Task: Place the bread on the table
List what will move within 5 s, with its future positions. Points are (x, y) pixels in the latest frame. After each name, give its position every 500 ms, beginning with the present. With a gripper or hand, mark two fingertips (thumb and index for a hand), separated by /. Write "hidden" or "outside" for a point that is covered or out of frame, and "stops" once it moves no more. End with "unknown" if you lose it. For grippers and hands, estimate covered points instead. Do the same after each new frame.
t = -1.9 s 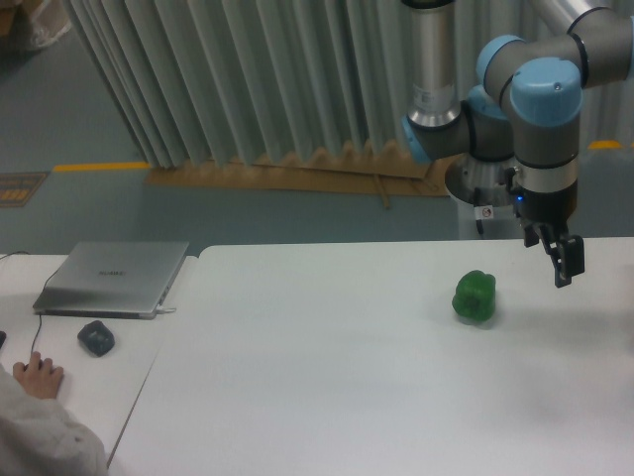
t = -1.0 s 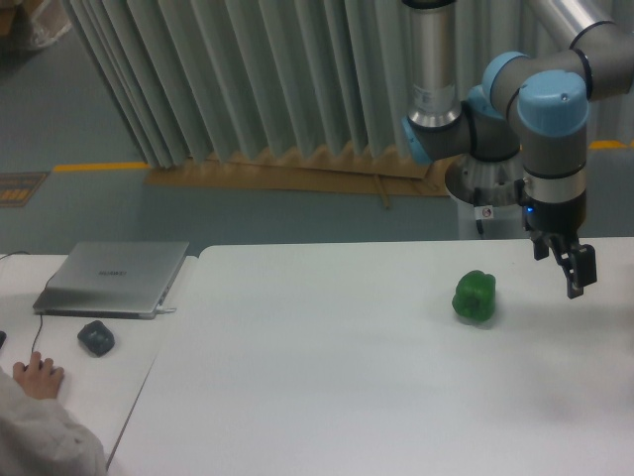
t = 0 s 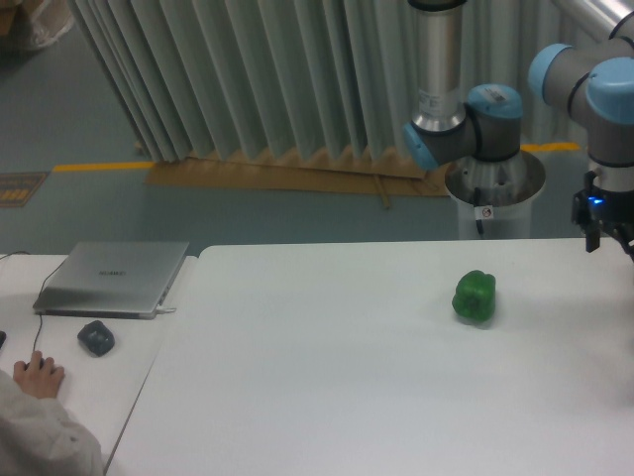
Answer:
human hand: (15, 384)/(20, 362) (15, 383)/(21, 361) (18, 378)/(23, 357) (25, 423)/(44, 395) (11, 460)/(24, 439) outside outside outside outside outside outside
gripper: outside/(596, 247) outside/(619, 242) outside outside outside outside outside outside outside outside outside

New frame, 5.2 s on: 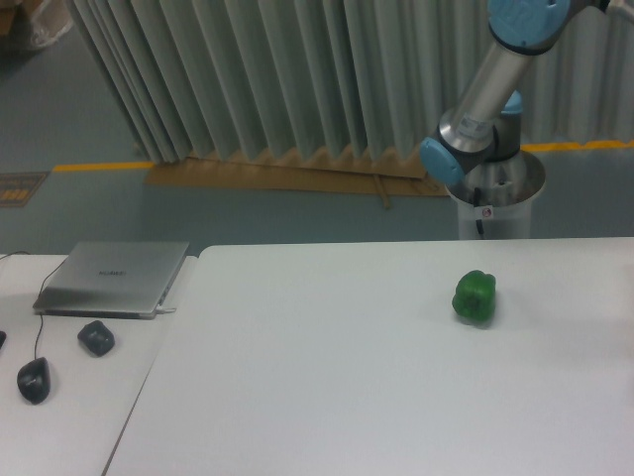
piece of bread: hidden hidden hidden hidden hidden hidden hidden (632, 308) (592, 320) (581, 332) (583, 343)
gripper: outside outside outside outside outside outside outside outside (595, 310)/(589, 302) (587, 322)/(582, 314) (591, 338)/(584, 328)

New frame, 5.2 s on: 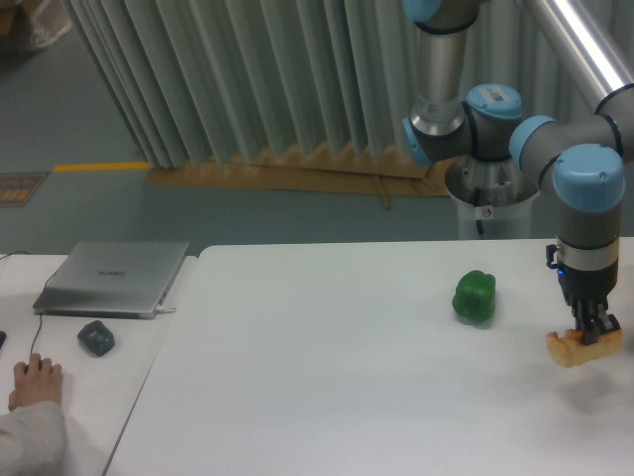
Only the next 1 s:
piece of bread: (584, 347) (590, 363) (587, 365)
gripper: (592, 338)/(585, 328) (606, 347)/(577, 307) (624, 335)/(589, 298)

